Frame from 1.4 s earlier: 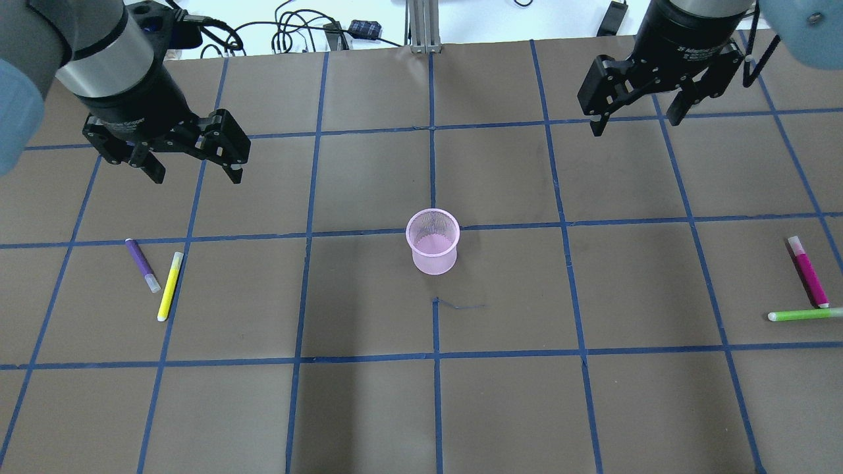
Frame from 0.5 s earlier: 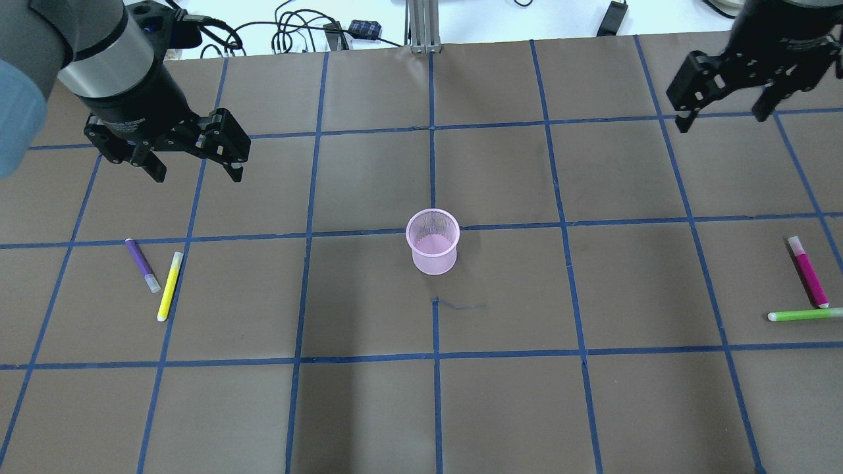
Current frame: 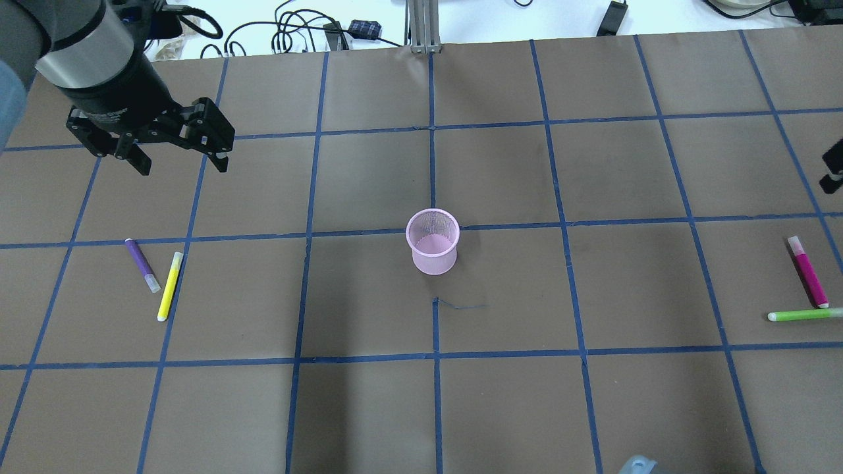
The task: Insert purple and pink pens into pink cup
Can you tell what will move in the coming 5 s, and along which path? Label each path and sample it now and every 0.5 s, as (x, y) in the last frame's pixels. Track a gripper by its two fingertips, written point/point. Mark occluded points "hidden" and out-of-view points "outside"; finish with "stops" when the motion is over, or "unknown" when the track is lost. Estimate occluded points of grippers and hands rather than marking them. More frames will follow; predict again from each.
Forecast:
pink pen: (807, 271) (807, 271) (807, 271) (807, 271) (807, 271) (812, 271) (794, 262) (715, 237) (636, 212) (505, 244) (429, 263)
robot's left gripper: (152, 170)/(222, 167) (82, 170)/(151, 164) (18, 192)/(84, 176) (28, 194)/(88, 176) (26, 198)/(86, 180) (27, 211)/(82, 188) (67, 228)/(114, 203) (92, 241)/(134, 216) (108, 250)/(144, 228) (121, 254)/(147, 239) (130, 251)/(137, 246)
robot's right gripper: (827, 189)/outside (825, 271)/outside (802, 283)/outside (796, 288)/(842, 284) (802, 294)/(838, 292) (818, 302)/(829, 301) (834, 294)/outside (779, 260)/(789, 259) (643, 244)/(653, 245) (492, 270)/(503, 275) (406, 280)/(416, 289)

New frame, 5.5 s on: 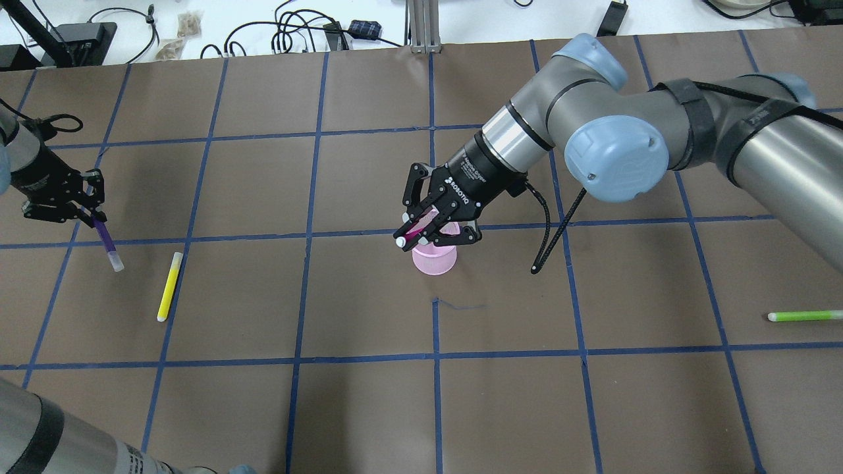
pink pen: (420, 232) (418, 217) (420, 220) (428, 233) (434, 244) (433, 244) (432, 244) (432, 244) (432, 244) hidden hidden
purple pen: (107, 242) (83, 213) (92, 180) (154, 151) (221, 132) (304, 145) (376, 166) hidden hidden hidden hidden
robot's left gripper: (97, 224)/(106, 220) (67, 193)/(76, 189) (80, 152)/(90, 148) (141, 115)/(151, 111) (200, 101)/(209, 97) (287, 91)/(296, 86) (358, 142)/(367, 137) (385, 159)/(394, 153) (396, 168)/(404, 163) (411, 186)/(419, 180) (407, 192)/(416, 186)
robot's right gripper: (397, 241)/(404, 250) (396, 221)/(402, 230) (396, 226)/(402, 235) (396, 227)/(405, 240) (418, 202)/(445, 232) (520, 171)/(571, 202) (624, 148)/(689, 160) (622, 138)/(691, 135) (609, 145)/(677, 134) (606, 150)/(672, 139) (605, 151)/(671, 140)

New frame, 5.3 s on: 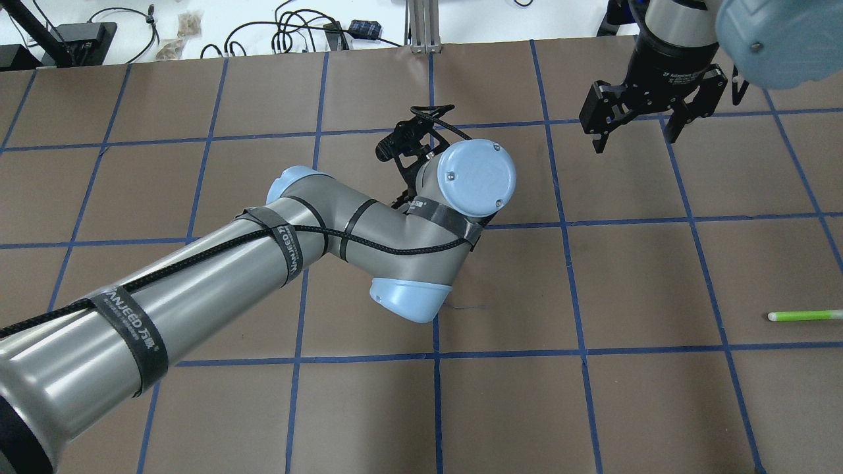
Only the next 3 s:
robot's left gripper: (403, 200)/(428, 182) (394, 192)/(438, 165) (341, 155)/(393, 140) (261, 136)/(319, 124) (203, 160)/(265, 157) (163, 172)/(229, 168) (162, 173)/(228, 169)
robot's right gripper: (600, 148)/(666, 139) (601, 139)/(669, 131) (598, 108)/(667, 101) (600, 120)/(670, 114) (602, 130)/(674, 127) (604, 131)/(677, 128) (602, 125)/(675, 121)

